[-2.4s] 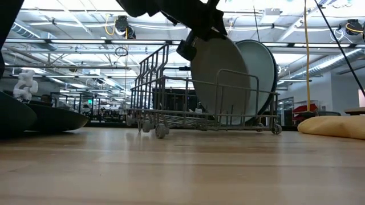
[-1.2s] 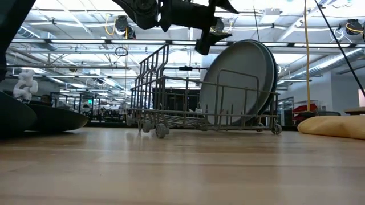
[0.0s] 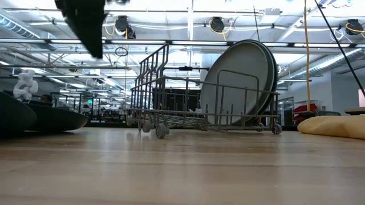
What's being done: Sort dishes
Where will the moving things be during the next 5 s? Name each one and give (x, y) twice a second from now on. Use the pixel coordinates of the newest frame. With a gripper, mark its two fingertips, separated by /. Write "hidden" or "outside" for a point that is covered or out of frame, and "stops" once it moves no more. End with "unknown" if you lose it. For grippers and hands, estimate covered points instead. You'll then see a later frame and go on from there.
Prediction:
small dark gray plate: (49, 118) (49, 118) (49, 118) (50, 116) (79, 69) hidden (217, 42) (212, 52) (211, 61) (210, 74) (210, 80)
robot's left gripper: (98, 59)/(102, 61) (64, 92)/(62, 100) (51, 117)/(50, 127) (45, 118)/(45, 119) (98, 55)/(98, 54) outside outside (223, 28)/(224, 28) (221, 32)/(222, 32) (220, 49)/(220, 49) (221, 54)/(221, 54)

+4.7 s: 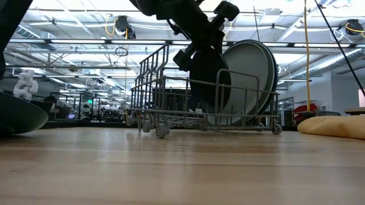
small dark gray plate: (210, 80) (211, 80) (215, 64) (212, 76) (215, 80) (217, 86) (223, 85) (228, 84) (228, 92) stops
robot's left gripper: (221, 54)/(221, 54) (222, 54)/(222, 54) (225, 34)/(225, 34) (217, 49)/(217, 49) (224, 54)/(224, 54) (223, 62)/(224, 60) (230, 62)/(238, 50) (236, 49)/(247, 31) (224, 54)/(234, 40) (234, 60)/(243, 47) (228, 69)/(237, 57)

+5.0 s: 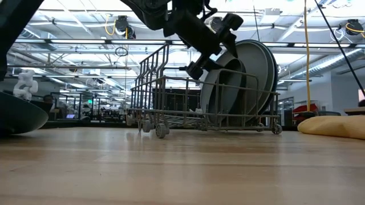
small dark gray plate: (228, 92) (228, 92) (228, 92) (227, 90) (226, 85) (225, 80) (224, 79) (223, 80) (221, 82) (218, 91) (216, 92)
robot's left gripper: (228, 68)/(237, 57) (227, 70)/(236, 59) (231, 71)/(238, 60) (239, 61)/(239, 61) (245, 44)/(245, 44) (237, 39)/(237, 39) (224, 52)/(224, 52) (230, 45)/(230, 45) (229, 49)/(229, 49) (229, 59)/(229, 59) (226, 64)/(228, 60)

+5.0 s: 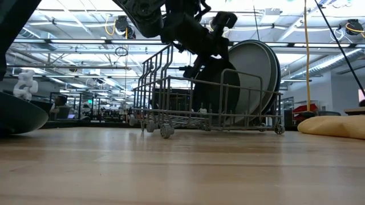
small teal plate: (7, 112) (7, 112) (7, 112) (7, 112) (7, 112) (7, 112) (7, 112) (11, 112) (80, 56) (154, 5) (181, 28)
robot's left gripper: (226, 64)/(228, 60) (224, 69)/(233, 54) (235, 24)/(244, 6) outside (82, 17)/(83, 2) outside outside outside (23, 65)/(23, 65) outside outside

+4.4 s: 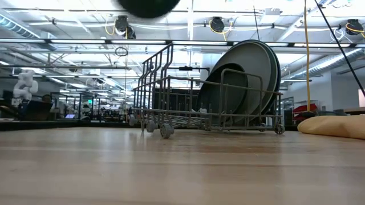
small teal plate: (148, 0) (175, 23) (202, 47) (207, 66) (209, 81) (209, 86) (212, 89) (210, 92) stops
robot's left gripper: outside outside (217, 17)/(217, 17) (222, 37)/(222, 37) (222, 49)/(222, 49) (222, 58)/(222, 58) (225, 64)/(231, 57) (233, 43)/(244, 32) outside (53, 12)/outside outside

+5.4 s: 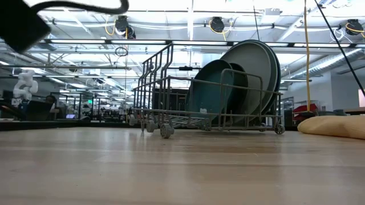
small red plate: hidden hidden (52, 44) hidden (194, 9) (229, 2) (238, 2) hidden hidden hidden (199, 40)

